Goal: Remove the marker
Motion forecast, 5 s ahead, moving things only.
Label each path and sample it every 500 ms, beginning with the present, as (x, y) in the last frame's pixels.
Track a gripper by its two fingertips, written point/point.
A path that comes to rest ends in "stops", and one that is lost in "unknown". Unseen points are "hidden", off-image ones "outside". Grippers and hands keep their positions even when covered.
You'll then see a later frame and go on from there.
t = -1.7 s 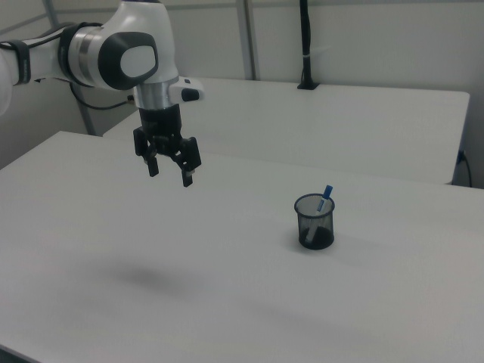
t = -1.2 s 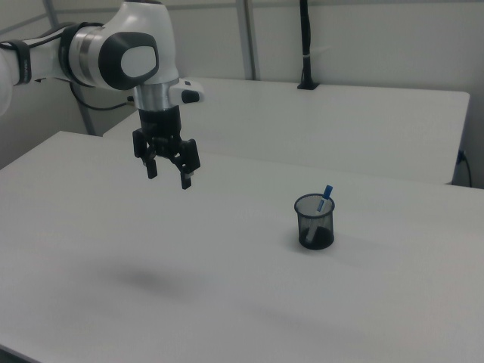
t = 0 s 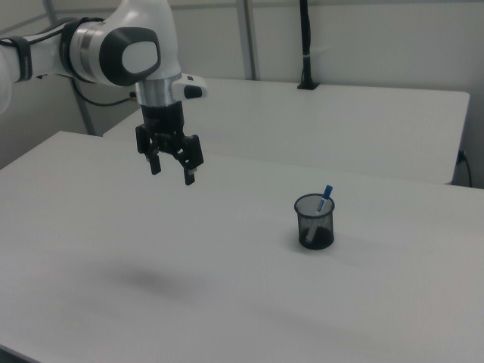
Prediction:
gripper: (190, 182)/(159, 173) (194, 178)/(163, 168) (213, 163)/(183, 153) (257, 153)/(227, 142) (301, 152)/(273, 139) (338, 168)/(311, 155) (344, 195)/(320, 184) (346, 204)/(325, 196) (347, 198)/(327, 191) (346, 195)/(329, 188) (345, 194)/(326, 187)

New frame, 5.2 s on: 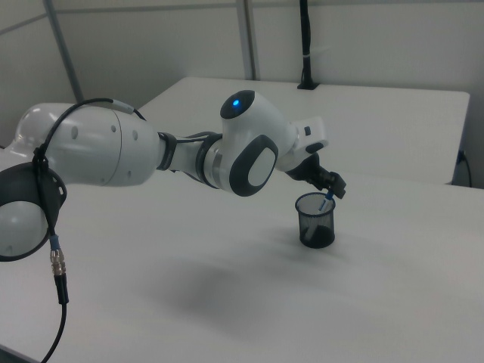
gripper: (342, 194)/(323, 187) (338, 199)/(321, 193) (336, 197)/(327, 194) (336, 193)/(329, 190) (338, 167)/(331, 165) (341, 180)/(325, 174) (340, 190)/(319, 182) (339, 191)/(319, 184) (331, 191)/(313, 184) (333, 189)/(318, 184) (334, 185)/(326, 182)

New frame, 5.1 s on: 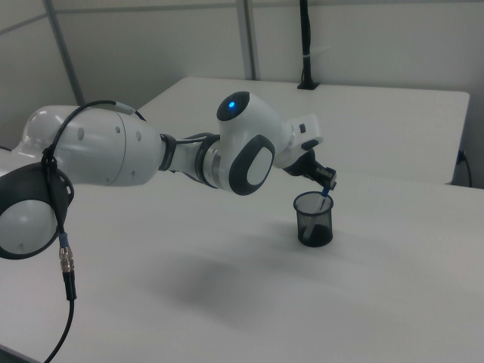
blue and white marker: (317, 211) (319, 197) (322, 182) (323, 169) (294, 170) (261, 180) (216, 212) (178, 239) (180, 241) (182, 243) (186, 245)
gripper: (334, 186)/(326, 183) (333, 184)/(328, 182) (336, 173)/(330, 171) (338, 138)/(333, 136) (328, 117)/(322, 115) (280, 149)/(275, 147) (225, 187)/(220, 185) (198, 222)/(193, 220) (205, 224)/(186, 219) (193, 203)/(167, 197) (194, 172)/(166, 165)

